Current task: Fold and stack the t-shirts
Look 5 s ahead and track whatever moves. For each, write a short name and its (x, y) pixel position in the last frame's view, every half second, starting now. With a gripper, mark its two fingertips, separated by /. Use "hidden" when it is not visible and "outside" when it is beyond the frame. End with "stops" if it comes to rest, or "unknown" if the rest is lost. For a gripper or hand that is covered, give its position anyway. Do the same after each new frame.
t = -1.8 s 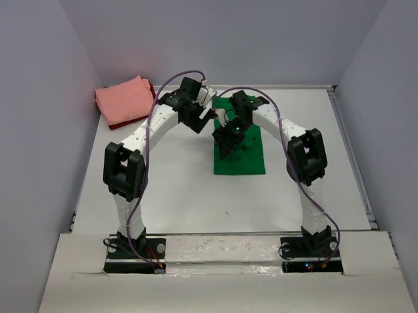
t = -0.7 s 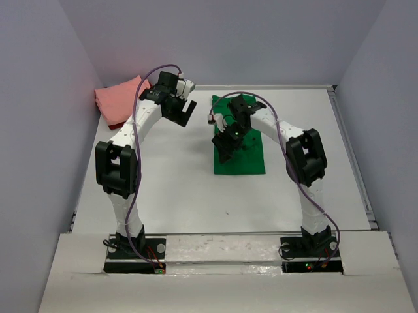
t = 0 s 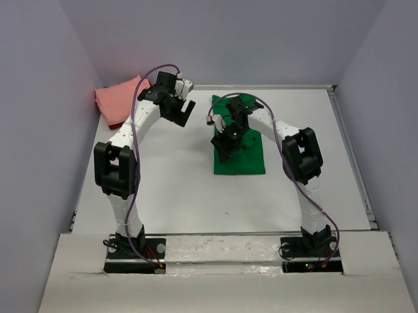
robot's right gripper: (220, 163)/(228, 151) (223, 162)/(230, 148) (223, 157)/(231, 143) (222, 146)/(231, 130) (231, 143)/(241, 127) (258, 121)/(273, 109) (257, 131)/(264, 127) (250, 140)/(256, 137) (249, 139)/(255, 136) (252, 141)/(259, 137) (255, 141)/(256, 140)

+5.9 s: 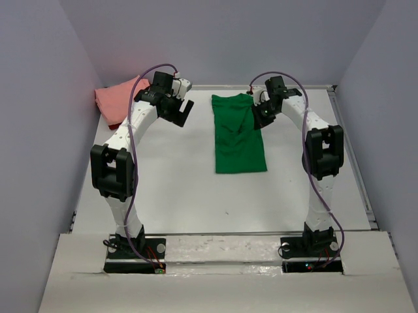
robot's left gripper: (166, 114)/(184, 123) (165, 115)/(183, 124) (164, 117)/(182, 126) (164, 116)/(182, 125) (173, 114)/(191, 124) (205, 124)/(218, 135) (214, 124)/(225, 136) (218, 132)/(228, 143) (218, 133)/(226, 142) (221, 134)/(225, 139) (221, 134)/(225, 139)
robot's right gripper: (255, 129)/(255, 129) (258, 134)/(258, 134) (258, 135)/(258, 135) (256, 137)/(264, 132) (256, 118)/(270, 110) (268, 110)/(285, 102) (273, 116)/(290, 108) (272, 118)/(289, 111) stops

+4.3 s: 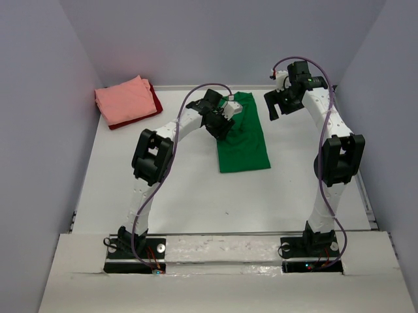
robot's left gripper: (220, 133)/(226, 140) (221, 134)/(225, 139) (221, 134)/(225, 139) (221, 139)/(223, 142) (222, 140)/(222, 140) (224, 136)/(224, 136) (220, 139)/(220, 139) (214, 133)/(226, 145) (209, 129)/(222, 143) (202, 105)/(218, 119) (207, 133)/(219, 147)
robot's right gripper: (271, 119)/(288, 112) (271, 119)/(287, 112) (271, 119)/(287, 112) (270, 119)/(287, 112) (270, 119)/(287, 112) (270, 119)/(286, 112) (269, 120)/(285, 113) (268, 120)/(284, 114) (268, 121)/(284, 114) (266, 123)/(280, 114) (272, 154)/(283, 143)

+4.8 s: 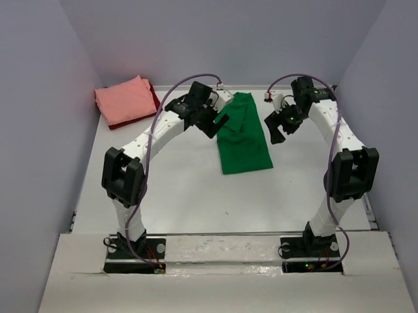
robot's left gripper: (202, 117)/(217, 132) (208, 148)/(219, 161) (209, 160)/(219, 173) (222, 170)/(230, 181) (225, 170)/(232, 182) (225, 171)/(231, 180) (226, 175)/(228, 177) (227, 174)/(227, 174) stops
robot's right gripper: (272, 143)/(283, 131) (267, 162)/(278, 154) (263, 163)/(275, 157) (268, 163)/(282, 158) (268, 163)/(279, 160) (266, 163)/(276, 161) (266, 164)/(275, 162) (265, 166)/(274, 164) (266, 166)/(275, 164) (270, 166)/(272, 166) (271, 166)/(271, 166)

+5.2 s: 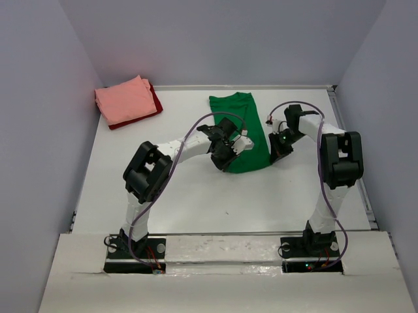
green t-shirt: (240, 134) (240, 130) (238, 124) (238, 121) (238, 118) (237, 117) (237, 116) (238, 114) stops
robot's left gripper: (226, 171)/(226, 171) (227, 162)/(227, 162) (221, 144)/(221, 144) (221, 118)/(221, 118) (220, 121)/(220, 121) (214, 112)/(214, 112) (209, 103)/(209, 103) (211, 101)/(211, 101) (208, 103)/(208, 103) (206, 103)/(206, 103) (198, 100)/(212, 110)
robot's right gripper: (271, 163)/(271, 163) (271, 148)/(271, 148) (271, 132)/(271, 132) (267, 116)/(267, 116) (265, 111)/(265, 111) (262, 102)/(262, 102) (259, 98)/(259, 98) (257, 92)/(257, 92) (255, 94)/(255, 94) (254, 94)/(254, 94) (247, 101)/(260, 95)

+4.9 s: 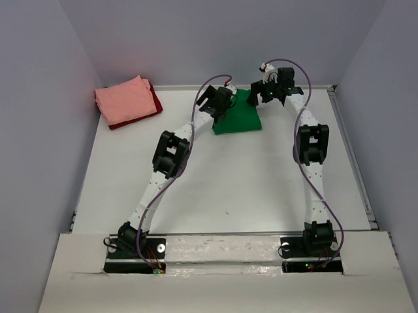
green t-shirt: (236, 112) (236, 112) (236, 112) (236, 112) (236, 112) (236, 112) (238, 117) (241, 126) (244, 135) stops
robot's left gripper: (199, 100)/(212, 110) (195, 98)/(208, 108) (183, 66)/(204, 76) (191, 110)/(208, 123) (192, 109)/(209, 122) (193, 107)/(209, 120) (192, 103)/(209, 117) (192, 102)/(209, 115) (196, 99)/(213, 112) (198, 95)/(215, 109) (199, 101)/(216, 115)
robot's right gripper: (247, 101)/(260, 95) (248, 104)/(262, 97) (250, 92)/(263, 81) (240, 118)/(250, 111) (235, 114)/(246, 105) (232, 117)/(244, 107) (234, 125)/(245, 114) (239, 137)/(250, 126) (243, 145)/(253, 134) (241, 116)/(252, 103) (250, 134)/(261, 121)

